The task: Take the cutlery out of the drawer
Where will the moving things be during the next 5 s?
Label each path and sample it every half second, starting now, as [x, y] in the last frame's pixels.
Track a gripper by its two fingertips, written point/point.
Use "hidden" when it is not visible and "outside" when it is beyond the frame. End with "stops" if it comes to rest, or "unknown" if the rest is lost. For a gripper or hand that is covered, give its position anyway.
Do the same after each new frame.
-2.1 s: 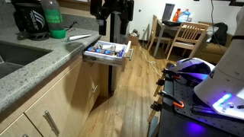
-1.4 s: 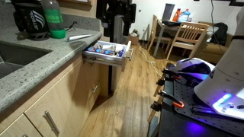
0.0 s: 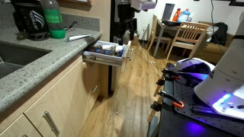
gripper: [131, 40]/[121, 45] [134, 33]/[129, 42] [133, 33]/[129, 42] [129, 36]/[125, 44] [127, 32]/[126, 42] [122, 35]/[119, 43] [120, 35]/[117, 43] [116, 36]/[114, 45] [116, 40]/[114, 47] [115, 40]/[113, 47] [114, 41]/[112, 47]

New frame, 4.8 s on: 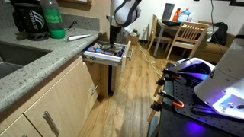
plastic-wrapped white cutlery: [112, 48] [112, 48] [112, 48] [112, 48] [113, 45] [113, 42] [115, 35] [115, 28] [112, 22] [106, 19] [100, 16]
gripper: [115, 41]/[112, 47] [113, 42]/[111, 48] [113, 45]/[111, 50] [114, 46]/[112, 50] [113, 46]/[113, 48] [112, 44]/[112, 45] [115, 35]/[114, 36] [116, 28]/[116, 28] [112, 22]/[112, 23] [107, 16]/[107, 17] [101, 12]/[101, 13]

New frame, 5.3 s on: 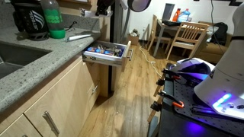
plastic-wrapped white cutlery: [96, 14] [96, 22] [95, 22] [93, 22] [87, 20] [82, 19] [77, 22] [75, 27] [75, 32] stops
gripper: [97, 13]/[97, 14] [97, 22]/[97, 23] [97, 23]/[97, 23] [95, 22]/[95, 23] [91, 20]/[92, 21] [82, 17]/[82, 18] [76, 19]/[76, 20] [74, 26]/[75, 27] [75, 33]/[76, 34] [77, 31]/[78, 32] [77, 28]/[78, 30]

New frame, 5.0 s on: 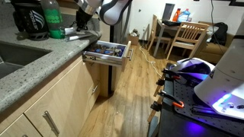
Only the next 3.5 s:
gripper: [77, 28]/[78, 30] [76, 27]/[78, 31] [75, 23]/[79, 34] [78, 18]/[83, 30] [85, 9]/[90, 21] [90, 8]/[97, 22] [103, 20]/[110, 32] [107, 20]/[115, 31]

